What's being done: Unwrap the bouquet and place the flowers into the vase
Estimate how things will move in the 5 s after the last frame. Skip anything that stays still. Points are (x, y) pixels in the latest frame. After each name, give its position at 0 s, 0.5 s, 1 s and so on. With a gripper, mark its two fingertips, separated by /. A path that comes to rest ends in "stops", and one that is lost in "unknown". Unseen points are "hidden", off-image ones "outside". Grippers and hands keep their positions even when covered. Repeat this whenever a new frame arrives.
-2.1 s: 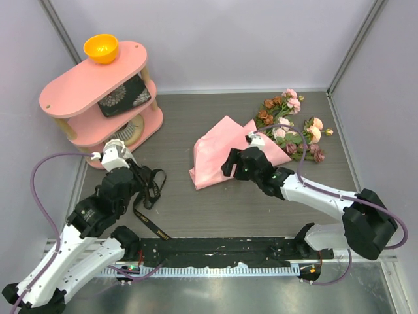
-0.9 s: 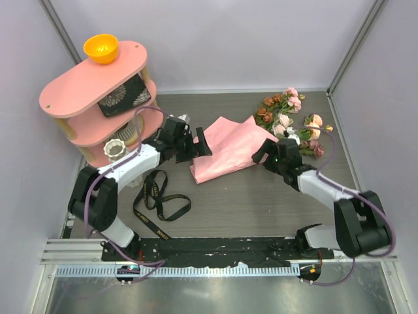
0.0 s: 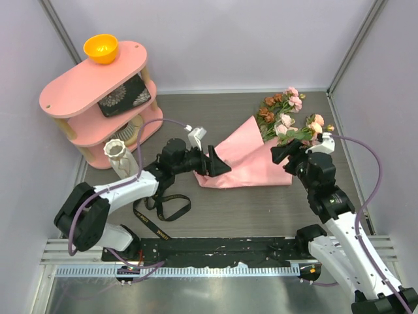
pink wrapping paper: (247, 159) (247, 168) (247, 177) (244, 178) (239, 169) (235, 171) (233, 174) (225, 177) (219, 177) stops
robot's left gripper: (219, 166)/(230, 169) (219, 179)/(231, 188) (212, 186)/(227, 187) (200, 179)/(217, 181) (195, 180)/(213, 182) (196, 166)/(214, 170) (181, 162)/(199, 166) (174, 158)/(194, 160) (184, 164)/(204, 166) (181, 170)/(200, 172) (182, 171)/(201, 173)
robot's right gripper: (273, 148)/(289, 156) (255, 152)/(268, 156) (251, 180)/(265, 188) (225, 124)/(238, 129) (226, 126)/(241, 130) (225, 174)/(240, 176) (191, 177)/(203, 170) (184, 206)/(192, 197) (232, 144)/(241, 151) (245, 139)/(249, 147) (246, 142)/(248, 148)

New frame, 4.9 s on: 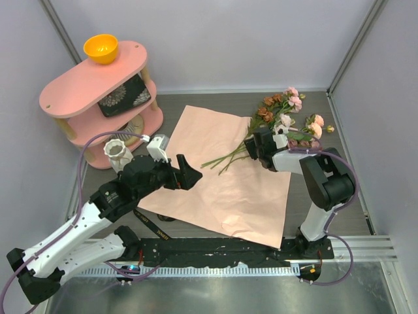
pink wrapping paper: (219, 177) (223, 181) (226, 182) (226, 183) (228, 183) stops
peach rose stem: (282, 140) (285, 143) (286, 144) (286, 144) (264, 122) (241, 99) (178, 118) (151, 116) (54, 94) (49, 93) (81, 101)
robot's left gripper: (182, 171)/(201, 174) (183, 171)/(202, 174) (185, 171)/(204, 173) (187, 171)/(206, 174) (185, 171)/(204, 173) (191, 169)/(208, 173) (196, 156)/(207, 157) (181, 139)/(182, 139) (82, 95)/(83, 95) (78, 104)/(80, 104) (105, 121)/(107, 120)
robot's right gripper: (245, 141)/(248, 147) (250, 144)/(254, 152) (251, 142)/(258, 152) (255, 152)/(259, 158) (257, 145)/(258, 146) (234, 129)/(235, 129) (208, 173)/(208, 171) (207, 173)/(220, 158) (222, 161)/(241, 152) (221, 162)/(240, 153) (219, 164)/(238, 156)

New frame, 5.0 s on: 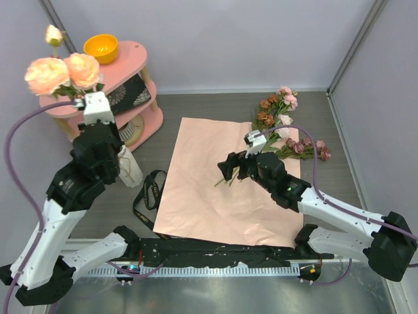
peach rose stem: (82, 101) (106, 102) (112, 99) (117, 101) (121, 101) stops
rust-brown rose stem: (261, 132) (261, 132) (261, 132) (258, 131) (255, 130) (251, 127) (248, 125) stops
robot's left gripper: (105, 121)/(108, 121) (100, 137)/(124, 131) (100, 134)/(130, 127) (150, 138)/(172, 140) (166, 153)/(184, 155) (167, 155)/(185, 157) (168, 158)/(185, 158) (166, 161)/(184, 160) (179, 159)/(193, 157) (190, 153)/(202, 148) (183, 159)/(194, 156)
robot's right gripper: (219, 164)/(238, 156) (217, 167)/(235, 162) (239, 154)/(256, 158) (248, 147)/(254, 149) (246, 145)/(251, 147) (247, 144)/(252, 146) (243, 139)/(246, 140) (244, 135)/(244, 135) (232, 130)/(232, 130) (230, 113)/(245, 117) (234, 127)/(248, 133)

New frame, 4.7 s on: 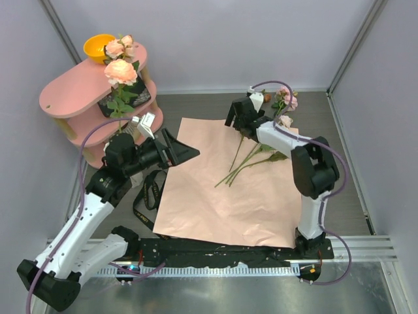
rust-brown rose stem: (248, 125) (248, 125) (251, 126) (229, 127) (215, 128) (213, 132) (211, 135) (182, 122) (94, 120) (47, 108) (68, 92)
robot's left gripper: (187, 155)/(198, 151) (181, 161)/(192, 159) (175, 170)/(186, 169) (183, 165)/(193, 162) (195, 147)/(202, 143) (217, 139)/(218, 141) (220, 137)/(222, 138) (203, 127)/(207, 129) (75, 115)/(83, 115) (59, 107)/(68, 105) (86, 94)/(94, 92)
robot's right gripper: (230, 121)/(248, 126) (238, 128)/(249, 133) (248, 131)/(248, 131) (234, 132)/(234, 132) (217, 150)/(217, 150) (221, 156)/(221, 156) (220, 161)/(220, 161) (223, 149)/(230, 142) (232, 147)/(241, 144) stops

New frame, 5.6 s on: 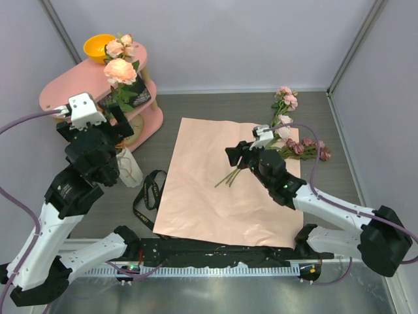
pink rose stem: (268, 130) (268, 130) (268, 130) (267, 129) (266, 129) (263, 121) (257, 106) (249, 93) (228, 94) (206, 95) (74, 104)
robot's left gripper: (86, 123)/(118, 111) (110, 154)/(135, 152) (146, 158)/(165, 165) (170, 167)/(186, 172) (171, 167)/(187, 172) (173, 169)/(189, 175) (173, 169)/(189, 174) (183, 163)/(198, 163) (213, 127)/(225, 126) (221, 117)/(221, 117) (140, 120)/(141, 120)
robot's right gripper: (227, 148)/(237, 146) (242, 153)/(250, 156) (255, 155)/(258, 157) (251, 155)/(254, 156) (249, 151)/(254, 153) (245, 150)/(250, 152) (253, 150)/(253, 150) (243, 140)/(244, 140) (230, 153)/(231, 153) (221, 160)/(223, 156) (221, 155)/(233, 146)

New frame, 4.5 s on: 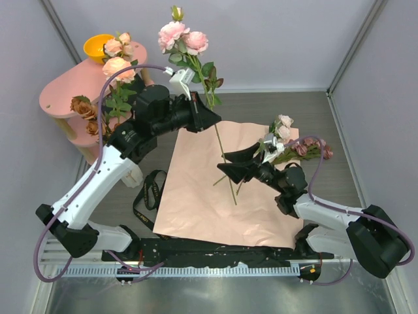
pink rose stem: (204, 95) (60, 105) (33, 103) (22, 103) (39, 107) (55, 110) (61, 123) (61, 131) (60, 128) stops
robot's left gripper: (220, 118)/(220, 118) (117, 120)/(117, 120) (42, 129)/(43, 129) (46, 106)/(47, 106) (63, 99)/(64, 99) (69, 110)/(82, 104) (51, 126)/(84, 107) (113, 130)/(137, 132) (184, 136)/(203, 140) (189, 137)/(206, 141) (189, 140)/(205, 144)
robot's right gripper: (219, 164)/(223, 153) (220, 156)/(232, 148) (220, 156)/(233, 149) (220, 156)/(233, 149) (219, 157)/(232, 150) (219, 157)/(232, 150) (218, 156)/(231, 150) (247, 145)/(261, 153) (272, 157)/(278, 164) (277, 162)/(280, 167) (278, 165)/(278, 165)

